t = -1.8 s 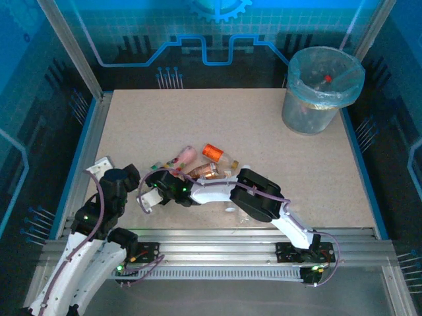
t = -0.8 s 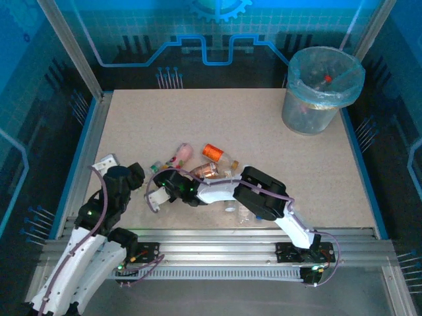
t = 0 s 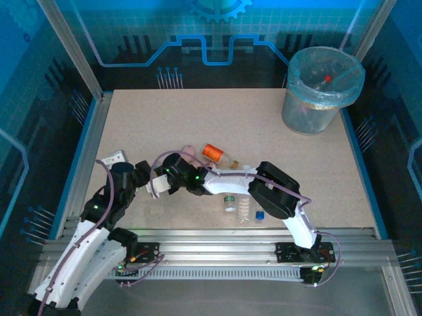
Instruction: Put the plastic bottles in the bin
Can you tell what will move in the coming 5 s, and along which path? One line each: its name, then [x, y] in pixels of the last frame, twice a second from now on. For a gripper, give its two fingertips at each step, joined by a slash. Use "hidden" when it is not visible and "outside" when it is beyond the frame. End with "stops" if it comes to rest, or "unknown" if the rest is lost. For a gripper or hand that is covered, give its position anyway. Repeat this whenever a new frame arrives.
pink bottle with colorful label: [181, 160] hidden hidden hidden [313, 68] hidden hidden hidden hidden hidden hidden
robot's left gripper: [127, 170]/[143, 164] [124, 156]/[140, 149] [160, 103]/[176, 101] [211, 83]/[225, 87] [216, 89]/[230, 93] [217, 97]/[231, 99] [216, 106]/[229, 107] [213, 105]/[226, 106] [210, 104]/[224, 104] stops
robot's right gripper: [159, 180]/[156, 173] [161, 162]/[160, 154] [208, 57]/[214, 50] [297, 3]/[307, 2] [300, 39]/[308, 38] [313, 56]/[320, 57] [317, 62]/[324, 63] [315, 68]/[327, 71] [314, 68]/[326, 71] [311, 68]/[322, 72] [307, 64]/[317, 67]

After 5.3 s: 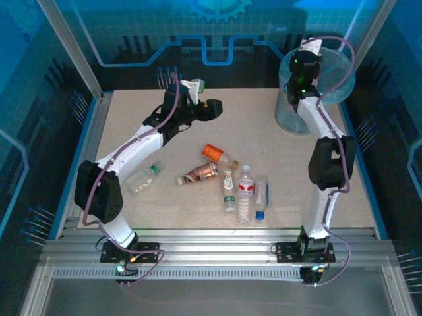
robot's left gripper: [207, 105]/[221, 104] [207, 100]/[221, 100] [200, 102]/[214, 102] [184, 105]/[199, 105] [159, 149]/[176, 149] [182, 163]/[198, 169] [202, 168]/[214, 183] [211, 174]/[221, 191] [215, 169]/[225, 185] [215, 163]/[227, 179] [215, 158]/[227, 175]
robot's right gripper: [305, 52]/[316, 55] [309, 47]/[328, 52] [295, 49]/[314, 52] [254, 58]/[275, 54] [214, 152]/[227, 147] [236, 152]/[249, 154] [235, 160]/[249, 162] [237, 165]/[251, 167] [240, 165]/[251, 167] [241, 169]/[250, 171] [244, 163]/[250, 165]

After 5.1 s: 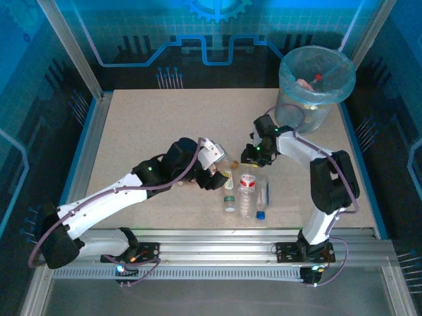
clear bottle with red label: [247, 189] [254, 155] [272, 77] [299, 48] [303, 64] hidden [309, 92] stops
bin with blue liner: [315, 90] [315, 90] [315, 90] [315, 90] [315, 90] [315, 91] [313, 96] stops
robot's left gripper: [215, 158]/[227, 174] [214, 137]/[228, 153] [220, 101]/[236, 109] [231, 108]/[246, 113] [238, 111]/[253, 115] [239, 112]/[253, 116] [239, 114]/[253, 117] [239, 114]/[253, 117] [239, 115]/[254, 119] [236, 113]/[251, 119] [234, 114]/[249, 121]
robot's right gripper: [244, 163]/[250, 164] [253, 125]/[260, 126] [277, 41]/[287, 41] [299, 9]/[308, 8] [300, 41]/[308, 41] [309, 63]/[316, 64] [312, 71]/[319, 73] [307, 79]/[320, 82] [306, 63]/[328, 69] [271, 82]/[294, 83] [250, 107]/[273, 102]

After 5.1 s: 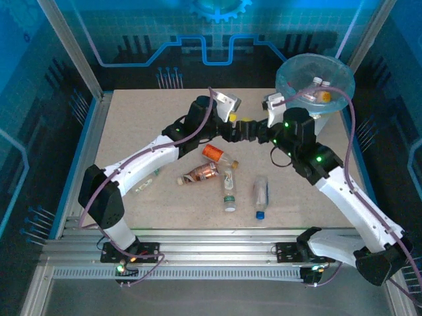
clear bottle with blue cap: [261, 197] [261, 197] [261, 197] [261, 197] [260, 191] [260, 159] [261, 115] hidden hidden hidden hidden
robot's left gripper: [235, 117]/[250, 125] [239, 124]/[251, 135] [220, 139]/[232, 154] [211, 139]/[224, 155] [209, 142]/[222, 157] [211, 140]/[224, 154] [221, 106]/[238, 118] [218, 109]/[235, 119] stops
robot's right gripper: [244, 120]/[265, 112] [252, 160]/[272, 150] [255, 175]/[274, 169] [255, 183]/[276, 182] [253, 187]/[266, 186] [250, 155]/[262, 154] [282, 57]/[299, 57] [294, 54]/[309, 54] [293, 77]/[310, 78] [297, 79]/[316, 82] [291, 61]/[304, 64]

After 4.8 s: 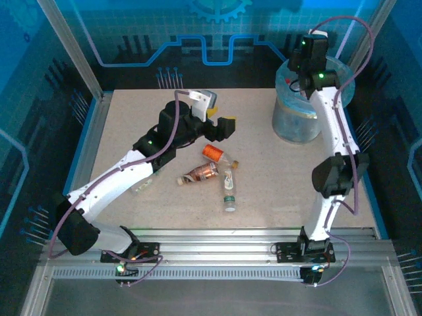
clear bottle with red label: [309, 93] [309, 94] [310, 96] [314, 100] stops
robot's left gripper: [217, 109]/[235, 118] [216, 109]/[234, 118] [218, 111]/[235, 119] [220, 114]/[237, 121] [218, 114]/[236, 120] [206, 114]/[224, 120] [186, 136]/[205, 141] [175, 152]/[195, 155] [173, 153]/[193, 156] [174, 153]/[194, 155] [177, 150]/[197, 151]
robot's right gripper: [297, 57]/[312, 61] [294, 77]/[305, 80] [296, 83]/[306, 85] [297, 91]/[307, 93] [296, 81]/[315, 85] [271, 86]/[293, 85] [225, 152]/[243, 145] [222, 183]/[241, 180] [221, 188]/[235, 186] [225, 188]/[237, 186] [223, 180]/[234, 176]

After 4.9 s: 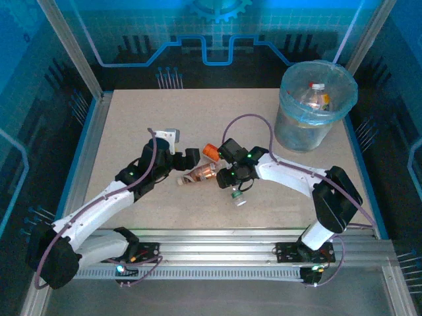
clear bottle with green band and white cap: [231, 184] [231, 177] [237, 159] [244, 141] [251, 122] [268, 102] [285, 80] [295, 77] [301, 88] hidden hidden
robot's left gripper: [176, 149]/[196, 150] [177, 151]/[197, 151] [179, 151]/[198, 150] [179, 151]/[199, 151] [180, 145]/[200, 145] [202, 117]/[221, 118] [207, 124]/[224, 123] stops
robot's right gripper: [223, 182]/[235, 178] [223, 175]/[234, 170] [228, 164]/[239, 158] [237, 141]/[249, 133] [248, 124]/[262, 116] [294, 73]/[311, 70] [292, 67]/[307, 64] [301, 67]/[318, 68] [302, 73]/[319, 79] [299, 75]/[312, 80] [292, 86]/[305, 91]

